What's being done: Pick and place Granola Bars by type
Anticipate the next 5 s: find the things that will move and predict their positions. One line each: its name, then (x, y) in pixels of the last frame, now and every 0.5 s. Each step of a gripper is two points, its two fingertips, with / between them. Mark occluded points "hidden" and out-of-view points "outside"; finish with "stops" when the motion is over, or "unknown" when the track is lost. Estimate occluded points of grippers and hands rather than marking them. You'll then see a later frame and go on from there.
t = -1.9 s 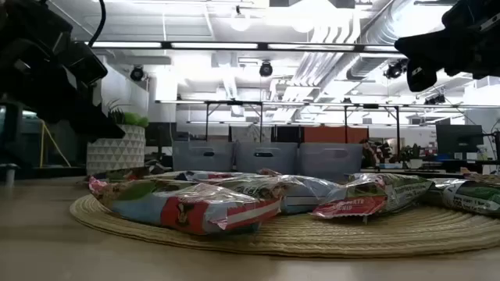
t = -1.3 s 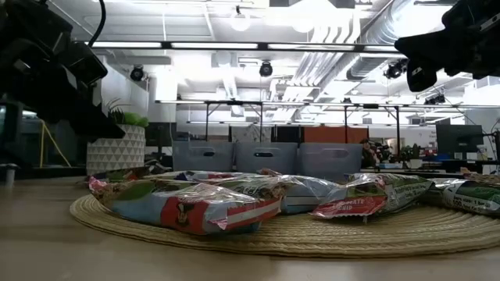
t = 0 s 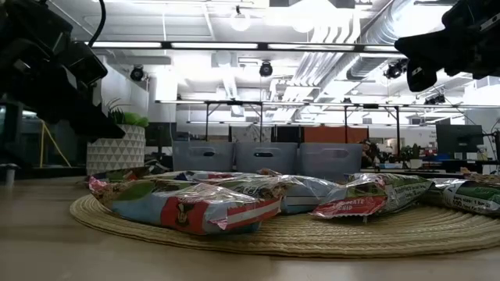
robot's left gripper: (123, 139)/(105, 122) (123, 139)/(104, 122) (122, 139)/(104, 123) (133, 120)/(121, 96) (158, 53)/(146, 23) (158, 16)/outside outside (166, 1)/outside (151, 17)/outside (129, 90)/(114, 79) (155, 126)/(132, 123)

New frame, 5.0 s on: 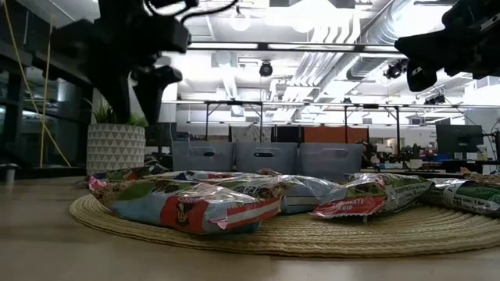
dark-wrapped granola bar: (125, 176) (125, 176) (125, 176) (125, 176) (125, 176) (123, 176) (123, 176) (152, 126) (190, 19) (194, 30) (198, 42)
robot's left gripper: (155, 126)/(132, 123) (139, 166)/(114, 167) (131, 184)/(108, 189) (127, 191)/(104, 197) (126, 192)/(107, 196) (124, 192)/(114, 195) (125, 189)/(120, 191) (147, 138)/(147, 136) (191, 30)/(195, 24) outside (200, 25)/(204, 21)

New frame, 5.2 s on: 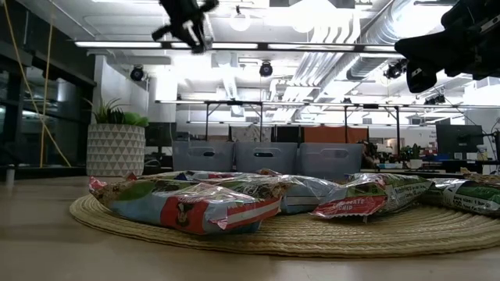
dark-wrapped granola bar: (200, 47) (199, 94) (198, 140) (195, 158) hidden hidden hidden hidden hidden hidden hidden
robot's left gripper: (199, 53)/(204, 50) (208, 118)/(214, 117) (197, 144)/(204, 144) (194, 156)/(202, 156) (206, 144)/(220, 141) (234, 81)/(243, 71) (235, 47)/(241, 29) outside outside (185, 10)/outside (235, 110)/(244, 93)

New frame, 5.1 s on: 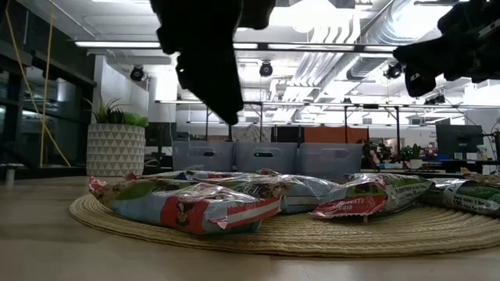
granola bar with dark blue ends: (238, 188) (238, 188) (238, 188) (238, 188) (240, 189) (242, 189) (246, 190) (258, 171) hidden hidden hidden
red and blue Quaker Chewy bar: (186, 206) (186, 206) (186, 206) (186, 206) (192, 207) (198, 208) (208, 212) (221, 218) stops
red-ended chocolate chip bar: (373, 196) (373, 196) (373, 196) (373, 196) (378, 196) (384, 197) (395, 198) (411, 201) stops
light blue granola bar: (291, 194) (291, 194) (291, 194) (291, 194) (295, 194) (302, 194) (313, 194) (327, 195) stops
green and white granola bar: (466, 196) (466, 196) (466, 196) (466, 196) (468, 196) (471, 196) (476, 195) (482, 195) stops
round woven placemat: (297, 219) (297, 219) (297, 219) (297, 219) (299, 219) (301, 221) (304, 223) (306, 229) stops
robot's left gripper: (239, 121)/(246, 108) (256, 154)/(272, 148) (242, 176)/(260, 175) (238, 191)/(262, 192) (237, 213)/(261, 217) (235, 215)/(258, 219) (240, 218)/(250, 220) (264, 188)/(273, 187) (302, 90)/(311, 85) outside outside

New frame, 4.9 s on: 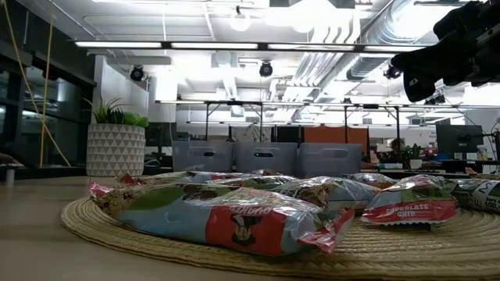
granola bar with dark blue ends: hidden hidden (205, 125) (202, 141) hidden hidden hidden hidden hidden hidden hidden
robot's left gripper: outside outside (207, 97)/(213, 96) (204, 140)/(210, 138) (205, 144)/(215, 141) (233, 124)/(243, 118) (296, 45)/(303, 30) outside outside (355, 37)/(372, 20) (381, 121)/(402, 106)

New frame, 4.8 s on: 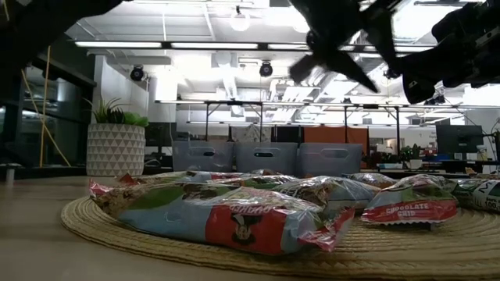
silvery green granola bar: (370, 181) (370, 181) (370, 181) (370, 181) (370, 181) (370, 181) (371, 181) (373, 181) (376, 181) (382, 181) (385, 164)
robot's left gripper: (375, 86)/(395, 71) (366, 145)/(388, 133) (360, 155)/(377, 147) (349, 158)/(386, 141) (347, 160)/(383, 144) (347, 182)/(385, 168) (348, 188)/(387, 173) (350, 195)/(383, 183) (358, 194)/(379, 186) (365, 185)/(380, 178) (373, 171)/(385, 165)

